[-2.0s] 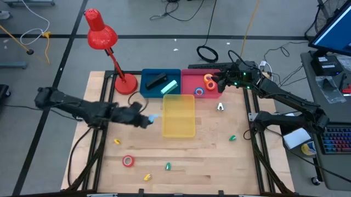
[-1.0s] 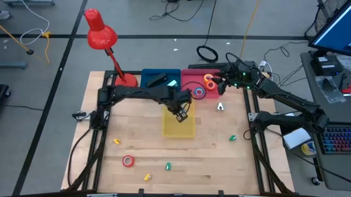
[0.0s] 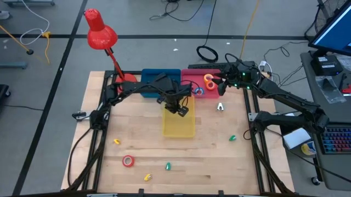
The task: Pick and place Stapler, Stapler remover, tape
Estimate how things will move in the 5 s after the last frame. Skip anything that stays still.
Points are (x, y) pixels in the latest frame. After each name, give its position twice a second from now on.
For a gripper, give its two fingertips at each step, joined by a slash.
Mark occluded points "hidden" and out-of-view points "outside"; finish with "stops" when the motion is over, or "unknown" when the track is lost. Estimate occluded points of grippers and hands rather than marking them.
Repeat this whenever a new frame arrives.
robot's left gripper: (173, 113)/(173, 113) (175, 115)/(175, 115) (177, 114)/(179, 116) (176, 113)/(179, 116) (176, 113)/(180, 116) (169, 116)/(173, 118) (174, 117)/(178, 119) (174, 113)/(178, 115) (152, 112)/(156, 117) (140, 131)/(144, 136) (126, 153)/(130, 158)

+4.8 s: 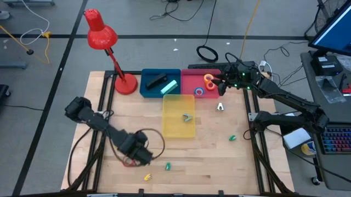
red tape roll: (128, 161) hidden hidden hidden hidden (161, 124) (178, 103) (182, 99) (182, 101) (182, 103) (185, 95)
robot's left gripper: (128, 146)/(132, 151) (122, 154)/(126, 159) (121, 156)/(125, 160) (124, 159)/(128, 163) (130, 162)/(131, 163) (161, 119)/(162, 119) (183, 102)/(183, 101) (185, 100)/(185, 99) (184, 103)/(184, 102) (183, 105)/(183, 105) (178, 102)/(179, 102)
robot's right gripper: (211, 80)/(214, 76) (211, 80)/(214, 77) (211, 81)/(214, 77) (211, 81)/(214, 77) (211, 80)/(214, 77) (208, 85)/(209, 80) (200, 96)/(199, 89) (190, 99)/(189, 89) (182, 101)/(181, 90) (177, 100)/(176, 96) (182, 90)/(182, 89)

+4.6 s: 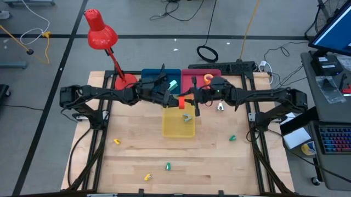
red tape roll: (182, 103) (186, 94) (190, 84) (195, 80) stops
robot's left gripper: (183, 105)/(183, 104) (177, 101)/(178, 100) (179, 102)/(181, 102) (180, 109)/(181, 109) (179, 111)/(181, 112) (171, 125)/(174, 126) (134, 137)/(139, 140) (113, 137)/(117, 142) (113, 135)/(112, 142) (117, 139)/(115, 146) (118, 140)/(116, 146)
robot's right gripper: (177, 99)/(177, 97) (186, 83)/(186, 82) (190, 73)/(191, 72) (196, 79)/(196, 78) (196, 79)/(198, 75) (199, 80)/(202, 75) (204, 79)/(207, 75) (210, 78)/(213, 75) (212, 77)/(216, 73) stops

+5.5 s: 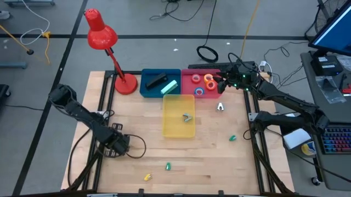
robot's left gripper: (118, 141)/(117, 146) (121, 142)/(121, 144) (159, 119)/(160, 120) (159, 86)/(160, 87) (161, 90)/(162, 91) (162, 87)/(166, 91) (162, 80)/(167, 84) (161, 122)/(162, 130) (149, 157)/(151, 165) (146, 169)/(149, 177) (146, 173)/(150, 180)
robot's right gripper: (212, 77)/(216, 73) (212, 77)/(216, 73) (211, 77)/(214, 74) (211, 77)/(214, 73) (211, 77)/(214, 73) (211, 77)/(214, 74) (216, 97)/(218, 93) stops

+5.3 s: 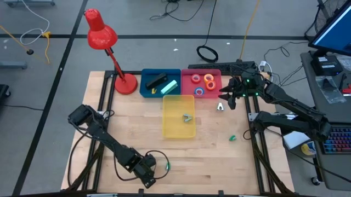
robot's left gripper: (145, 174)/(150, 181) (143, 172)/(148, 178) (144, 172)/(146, 175) (148, 170)/(149, 171) (145, 148)/(147, 149) (149, 96)/(150, 96) (155, 81)/(156, 82) (158, 85)/(159, 86) (156, 84)/(160, 87) (158, 82)/(164, 85) (161, 86)/(166, 91)
robot's right gripper: (218, 96)/(219, 91) (218, 96)/(219, 91) (218, 96)/(219, 91) (218, 96)/(219, 91) (218, 94)/(220, 89) (218, 94)/(220, 89) (218, 94)/(220, 89) (218, 93)/(219, 88) (218, 93)/(219, 88) (216, 100)/(217, 95) (226, 122)/(224, 116)

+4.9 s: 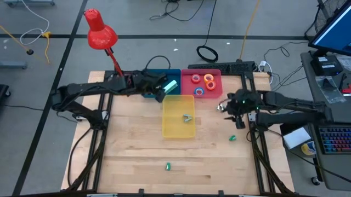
robot's left gripper: (160, 84)/(166, 89) (163, 91)/(168, 96) (163, 93)/(168, 98) (163, 93)/(168, 98) (163, 93)/(168, 98) (163, 93)/(168, 98) (163, 93)/(168, 98) (163, 93)/(168, 98) (162, 93)/(167, 99) (150, 96)/(155, 101) (144, 99)/(147, 103)
robot's right gripper: (223, 119)/(221, 113) (228, 134)/(225, 129) (228, 140)/(225, 135) (227, 141)/(225, 135) (236, 137)/(234, 131) (236, 140)/(233, 133) (235, 142)/(233, 133) (235, 141)/(234, 134) (233, 137)/(233, 136) (220, 133)/(220, 132) (197, 103)/(198, 101)

